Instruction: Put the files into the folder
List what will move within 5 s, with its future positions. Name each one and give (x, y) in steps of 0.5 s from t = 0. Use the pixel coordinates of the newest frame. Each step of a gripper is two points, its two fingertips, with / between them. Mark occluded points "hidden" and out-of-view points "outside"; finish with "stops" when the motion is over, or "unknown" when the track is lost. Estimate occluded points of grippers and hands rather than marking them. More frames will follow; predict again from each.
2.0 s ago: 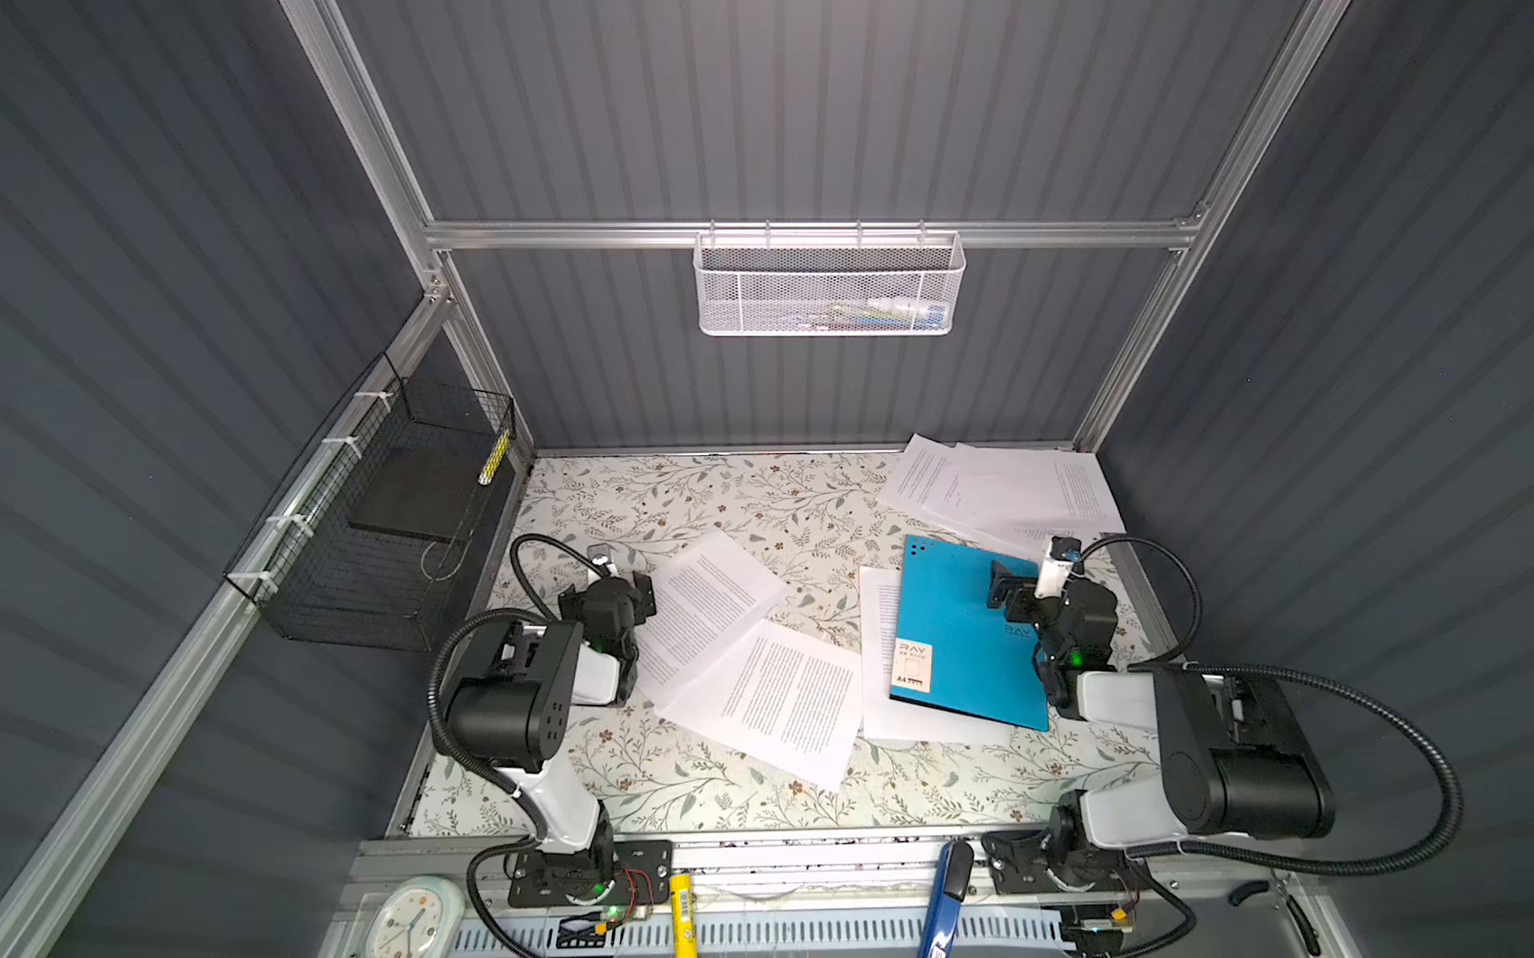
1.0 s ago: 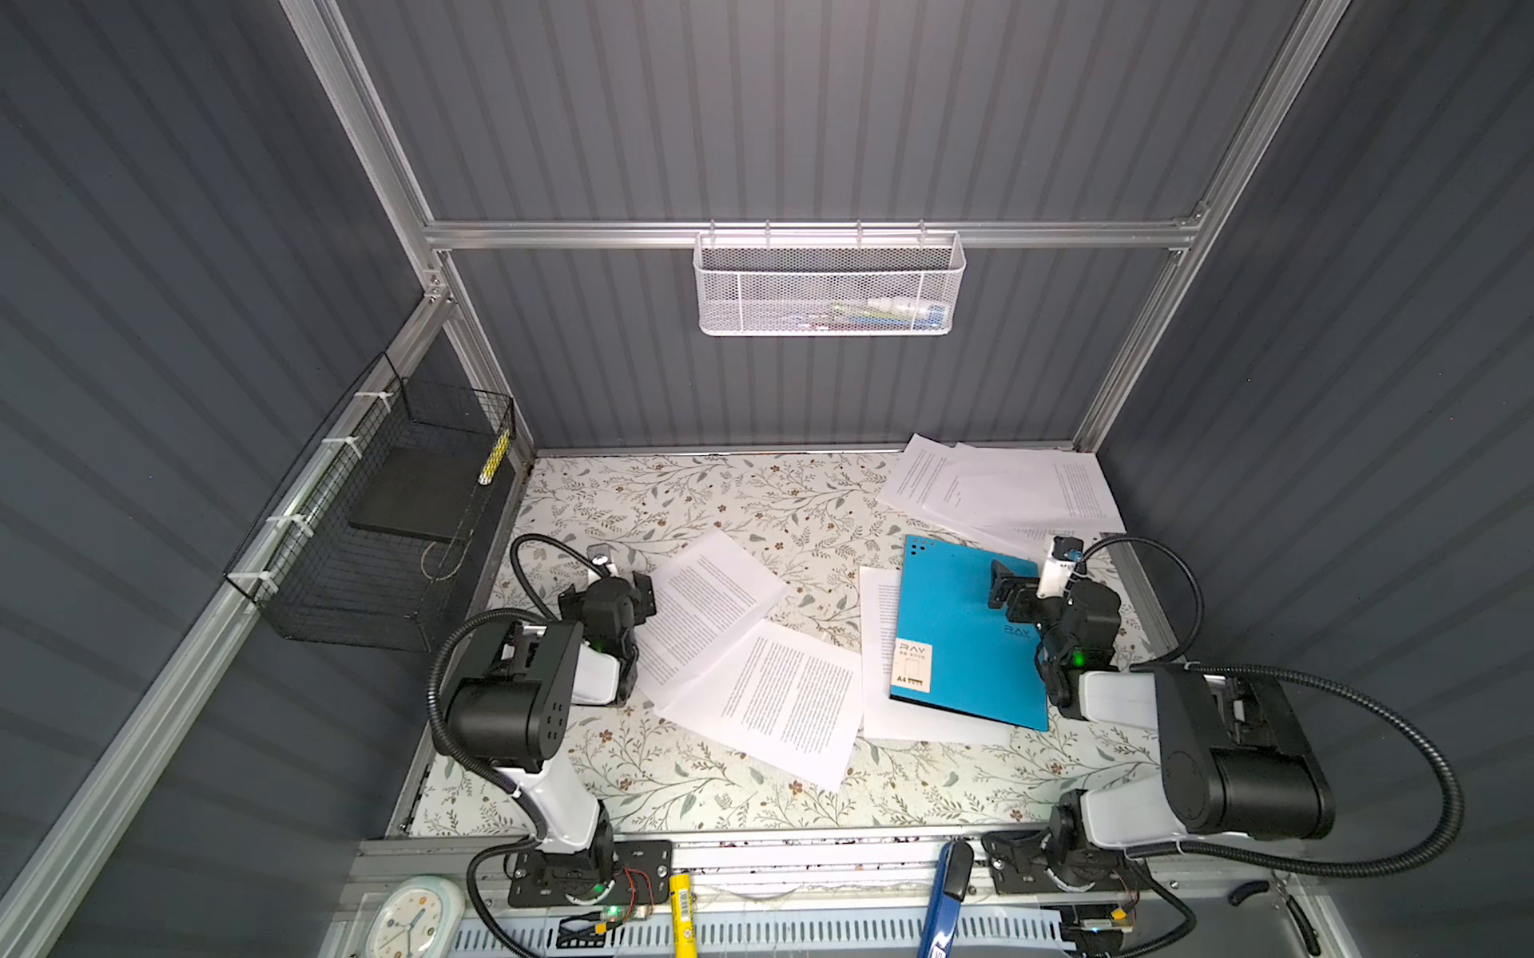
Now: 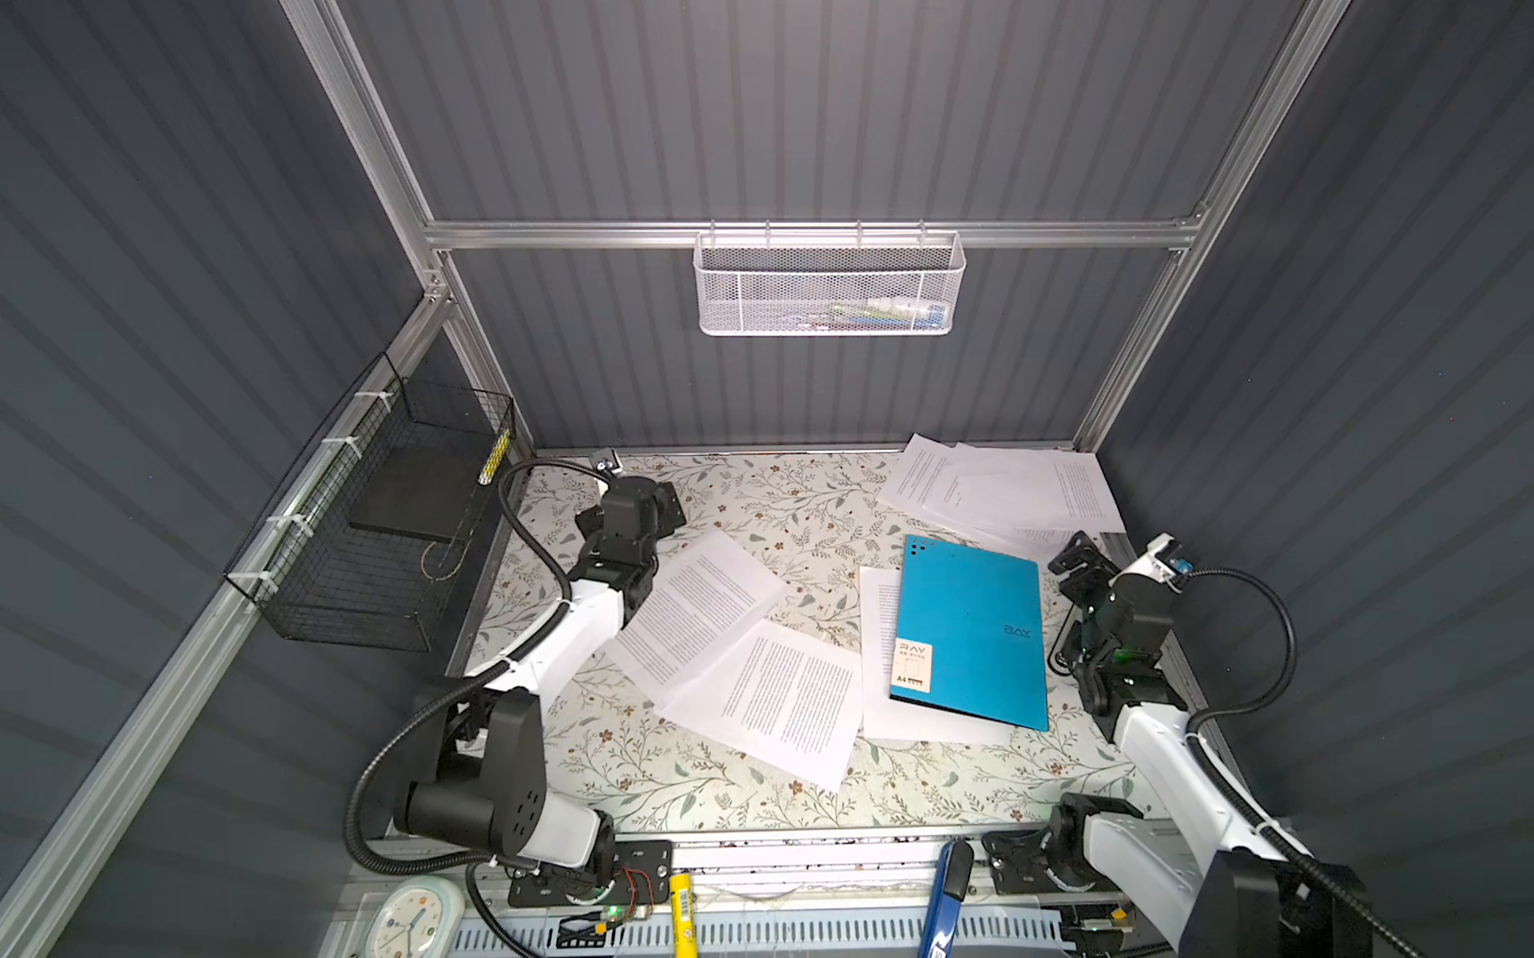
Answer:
blue folder with black inside: (968, 630) (968, 630) (968, 630) (968, 630) (962, 630) (952, 630) (933, 631) (918, 632) stops
printed paper sheet: (932, 654) (932, 654) (932, 654) (932, 654) (928, 655) (921, 657) (901, 663) (885, 668) stops
robot's left gripper: (605, 509)/(664, 489) (818, 614)/(869, 623) (852, 628)/(902, 638) (863, 626)/(913, 642) (860, 623)/(911, 639) (846, 601)/(899, 617) (835, 623)/(879, 664) (883, 668)/(896, 734) (880, 669)/(887, 723) (883, 673)/(887, 710) (893, 684)/(894, 686)
robot's right gripper: (1078, 534)/(1127, 574) (1025, 577)/(1063, 618) (1002, 563)/(1047, 600) (1004, 570)/(1048, 608) (1002, 574)/(1043, 616) (983, 566)/(1016, 612) (951, 560)/(983, 606) (949, 574)/(983, 618) (938, 575)/(968, 620) (931, 570)/(958, 615) (922, 565)/(949, 607)

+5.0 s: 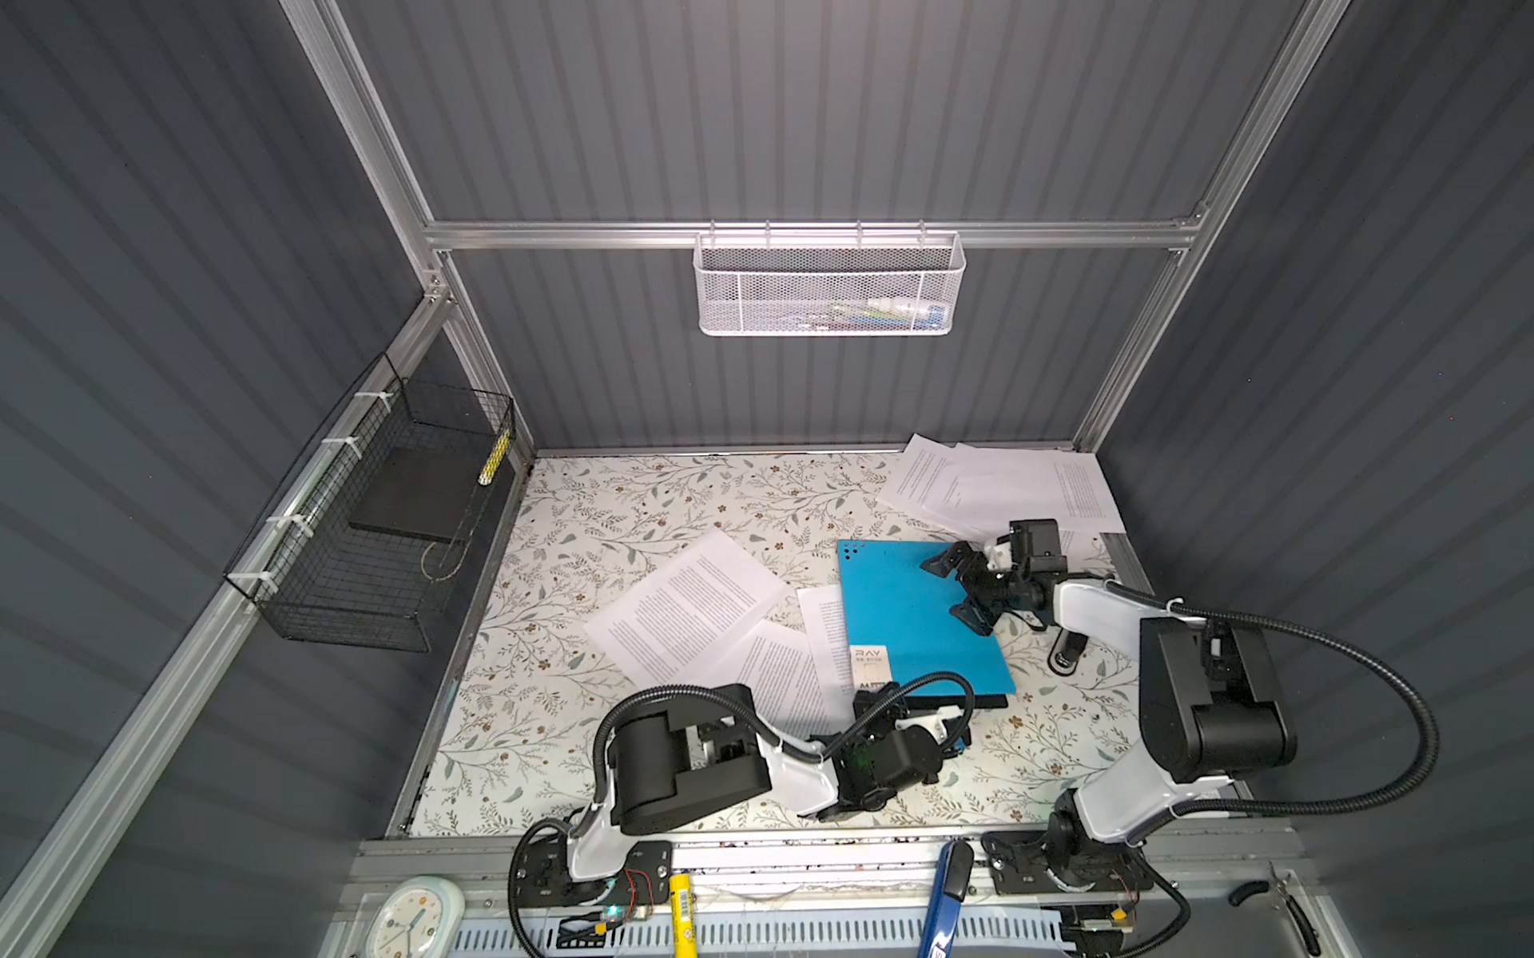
blue folder with black inside: (923, 623) (880, 572) (824, 562) (733, 557) (701, 571) (705, 565) (742, 553) (768, 552) (749, 593) (745, 611) (745, 613)
printed paper sheet: (885, 668) (889, 668) (889, 668) (889, 668) (891, 664) (903, 647) (934, 648) (959, 649) stops
printed paper sheet: (767, 699) (767, 699) (767, 699) (767, 699) (770, 691) (790, 657) (820, 650) (844, 644) stops
printed paper sheet: (686, 611) (686, 611) (686, 611) (686, 611) (686, 611) hidden hidden hidden (767, 584) stops
robot's left gripper: (893, 684)/(894, 686) (868, 634)/(869, 635) (784, 589)/(786, 589) (691, 607)/(693, 607) (667, 649)/(670, 647) (697, 639)/(699, 638) (759, 613)/(761, 612) (749, 602)/(750, 601) (705, 666)/(709, 664) (638, 687)/(687, 649) (693, 632)/(748, 614)
robot's right gripper: (922, 565)/(949, 607) (946, 476)/(984, 502) (905, 522)/(947, 546) (821, 573)/(863, 590) (794, 589)/(836, 607) (817, 585)/(855, 608) (866, 554)/(903, 581) (869, 545)/(907, 568) (850, 580)/(890, 600) (848, 582)/(890, 601) (780, 598)/(812, 607)

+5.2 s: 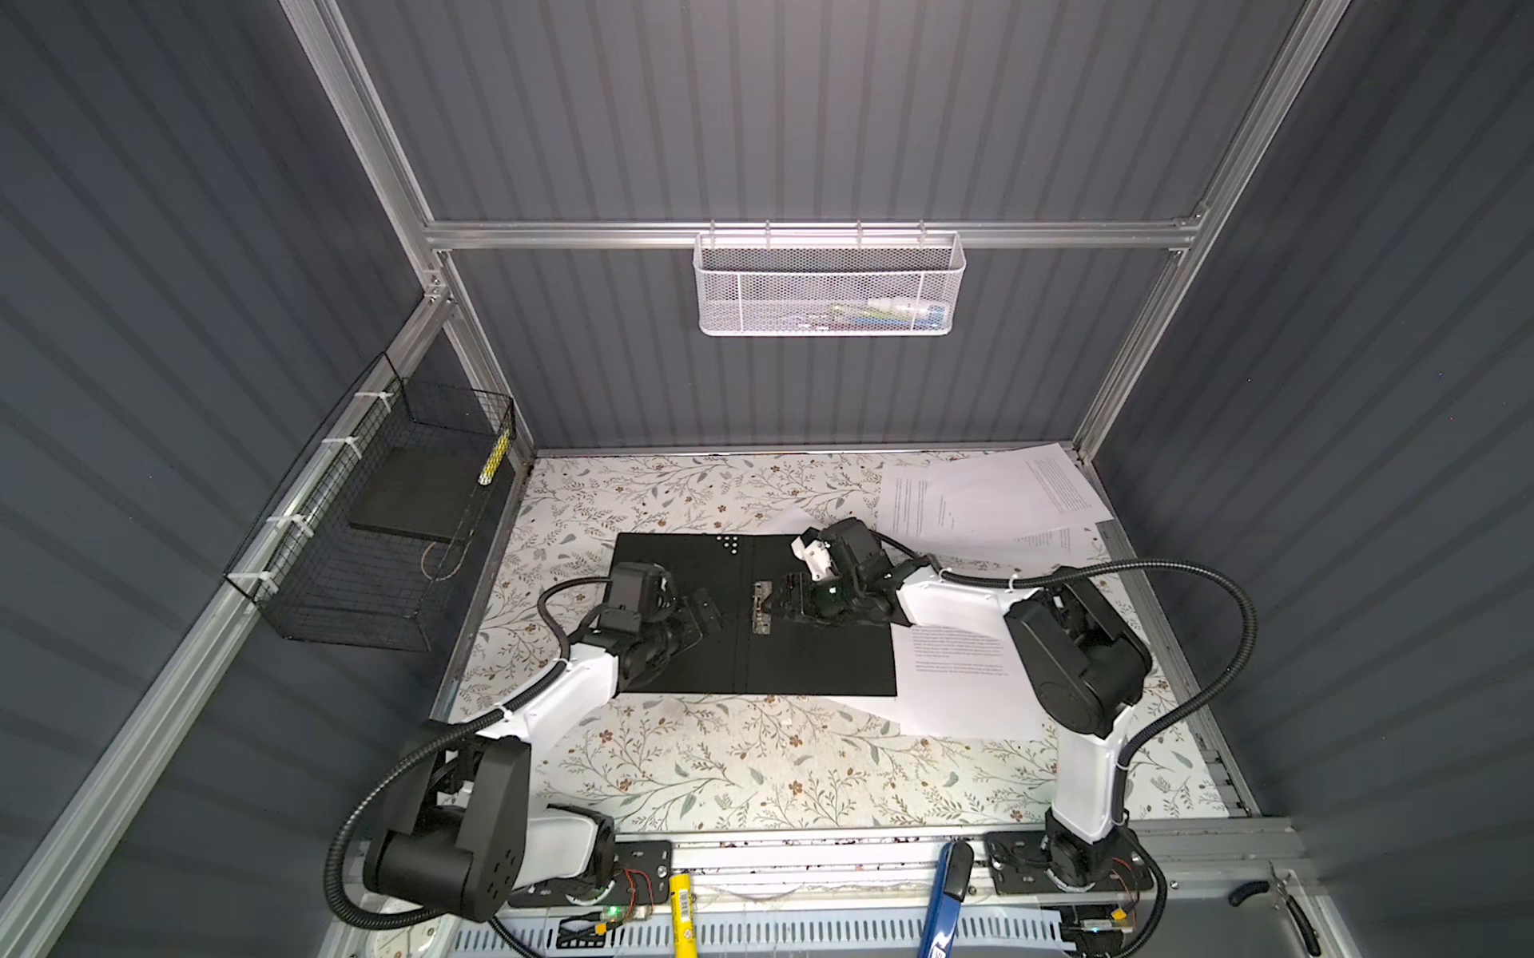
printed paper sheet: (846, 644) (846, 644) (846, 644) (846, 644) (846, 644) (846, 644) (846, 644) (849, 648) (861, 669) stops
printed paper sheet: (767, 584) (767, 584) (769, 584) (770, 584) (772, 584) (772, 584) (772, 584) (774, 588) (785, 603) stops
robot's left gripper: (684, 639)/(729, 611) (687, 643)/(721, 613) (683, 645)/(718, 615) (682, 643)/(718, 613) (681, 638)/(716, 609) (678, 639)/(714, 609) (666, 639)/(703, 606) (663, 637)/(701, 604) (657, 638)/(696, 604) (654, 649)/(694, 615) (668, 649)/(714, 622)
robot's right gripper: (761, 608)/(787, 614) (751, 620)/(761, 622) (747, 626)/(752, 628) (747, 627)/(752, 629) (746, 628)/(751, 630) (747, 629)/(749, 630) (752, 632)/(753, 632) (749, 630)/(756, 631) (753, 621)/(764, 623) (816, 603)/(856, 617) (854, 607)/(901, 622)

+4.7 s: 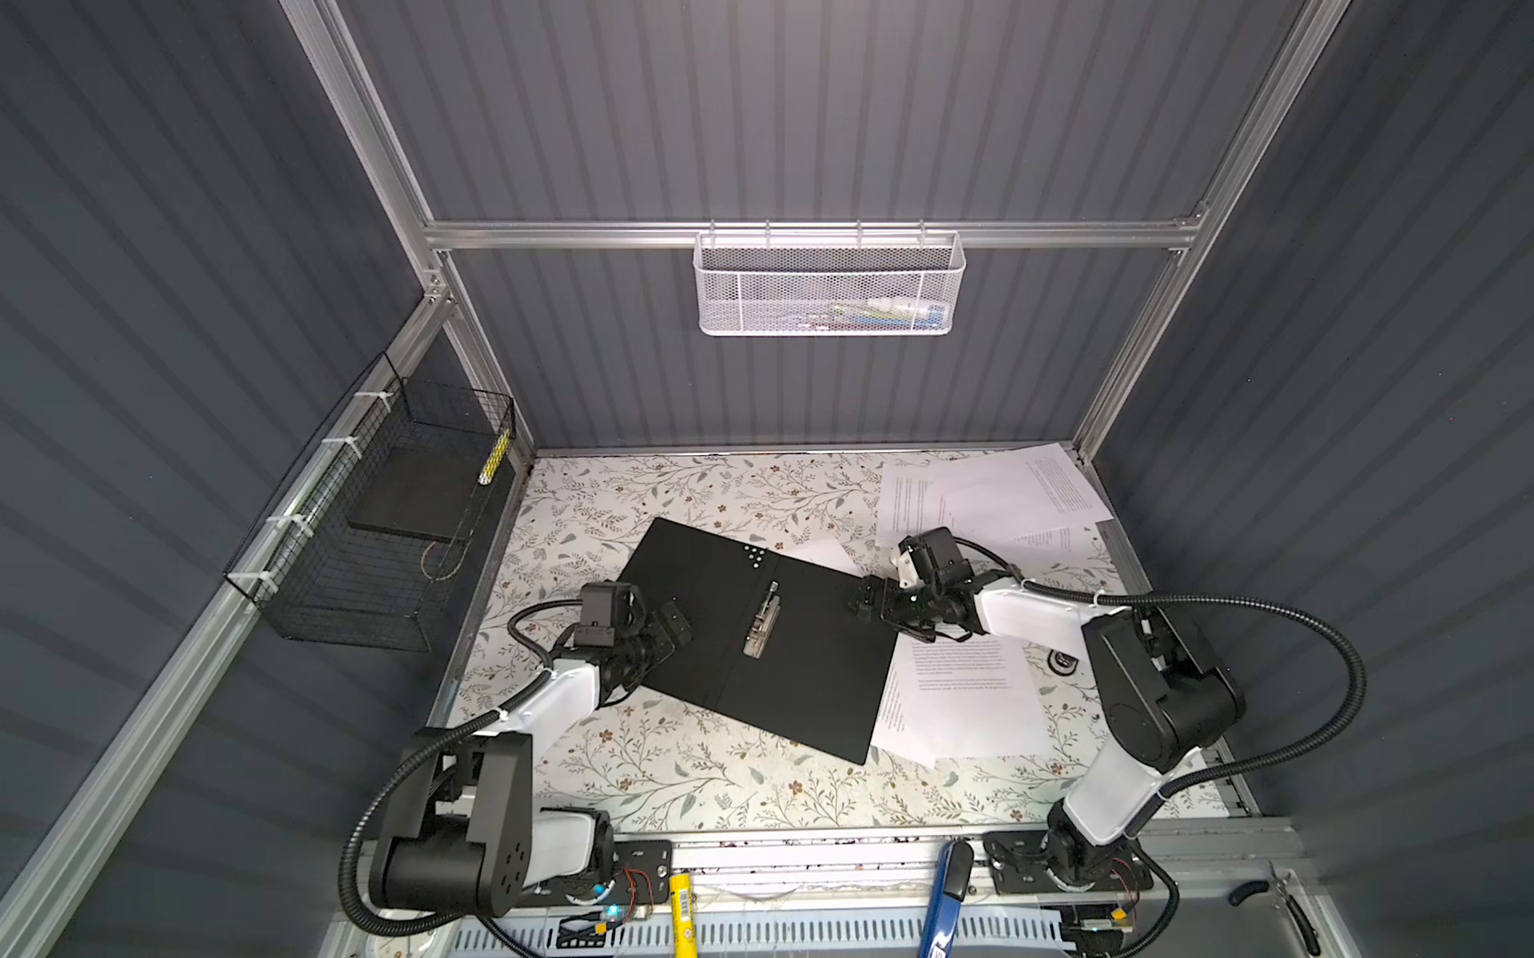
blue folder with black inside: (745, 632) (745, 632) (702, 637) (666, 638) (659, 637) (659, 637) (655, 637) stops
printed paper sheet: (968, 668) (968, 668) (925, 651) (892, 638) (889, 637) (889, 637) (880, 639) (871, 638) stops
printed paper sheet: (865, 675) (865, 675) (825, 667) (793, 660) (789, 659) (789, 659) (780, 659) (770, 659) stops
printed paper sheet: (789, 608) (789, 608) (748, 608) (716, 608) (712, 608) (712, 608) (708, 608) stops
robot's left gripper: (651, 657)/(693, 623) (687, 639)/(734, 616) (683, 648)/(733, 626) (699, 623)/(752, 611) (821, 650)/(875, 662) (881, 684)/(933, 704) (865, 689)/(917, 711) (849, 685)/(900, 705) stops
robot's right gripper: (846, 606)/(891, 623) (858, 608)/(907, 623) (834, 596)/(880, 609) (783, 600)/(825, 605) (877, 550)/(920, 569) (871, 549)/(916, 563) (867, 551)/(913, 563) (854, 555)/(899, 563) (835, 569)/(879, 575) (847, 605)/(886, 622) (867, 611)/(899, 627)

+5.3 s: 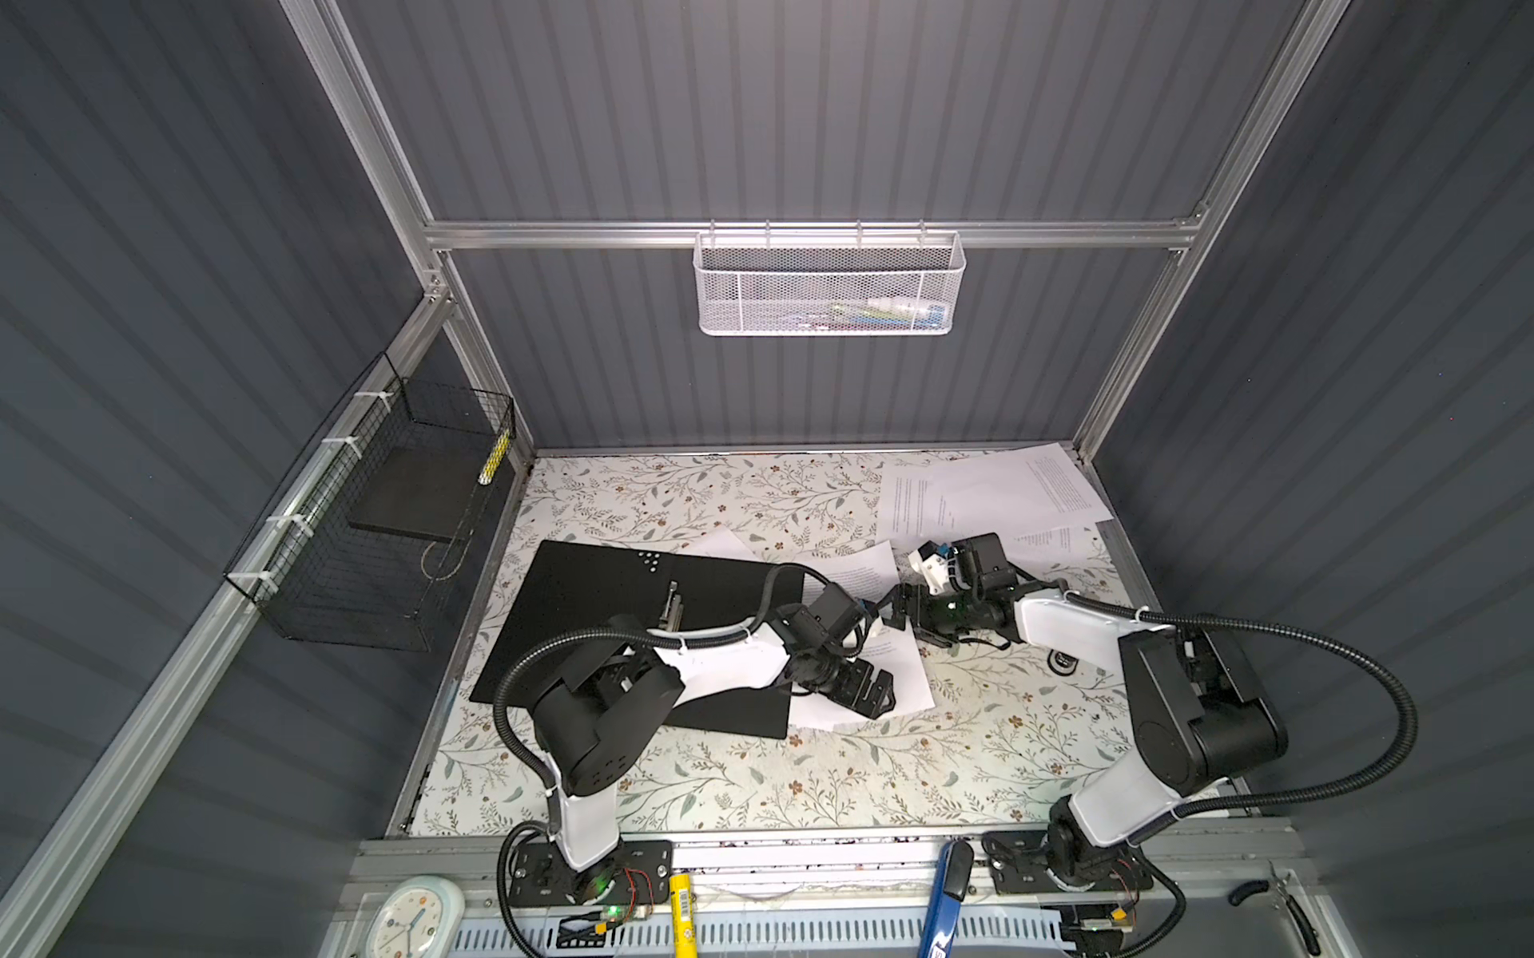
printed paper sheet: (858, 630) (858, 630) (867, 620) (872, 608) (833, 580) (729, 532) (732, 572) (733, 603) (733, 617) (731, 628) (731, 632)
robot's left gripper: (841, 683)/(891, 704) (840, 682)/(890, 703) (837, 677)/(886, 696) (780, 604)/(840, 620) (646, 616)/(719, 623) (599, 636)/(675, 642) (603, 630)/(678, 635) (605, 629)/(680, 634) stops
robot's right gripper: (868, 616)/(899, 630) (866, 636)/(887, 646) (879, 637)/(881, 637) (894, 613)/(895, 613) (823, 561)/(824, 561) (736, 529)/(738, 530) (766, 612)/(768, 613) (758, 619)/(760, 620) (752, 640)/(754, 641) (755, 647)/(757, 648) (760, 649)/(762, 650)

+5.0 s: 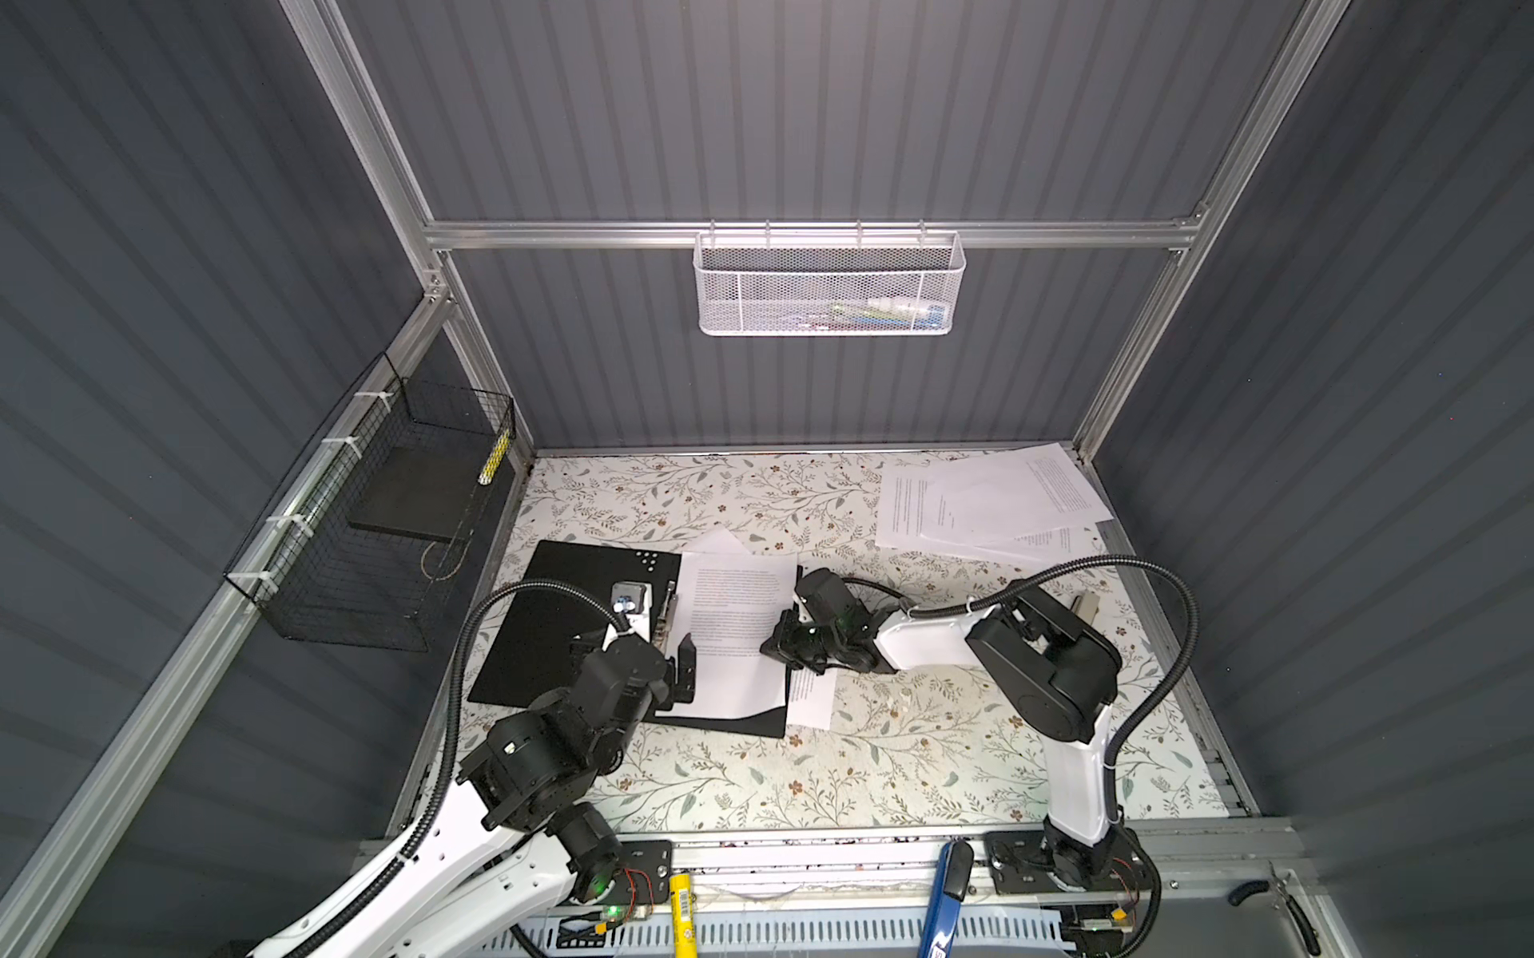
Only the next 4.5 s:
robot's left gripper: (616, 631)/(689, 639) (617, 631)/(690, 639) (617, 632)/(690, 640) (617, 632)/(690, 640) (617, 632)/(690, 640) (617, 632)/(690, 640) (617, 632)/(690, 640) (623, 632)/(695, 643) (749, 663)/(805, 686) (812, 698)/(862, 724)
robot's right gripper: (760, 649)/(762, 650) (756, 655)/(757, 656) (754, 657)/(755, 658) (752, 659)/(754, 660) (750, 658)/(754, 661) (739, 650)/(758, 661) (748, 660)/(778, 674) (774, 651)/(817, 665) (811, 598)/(855, 607) (799, 608)/(838, 616)

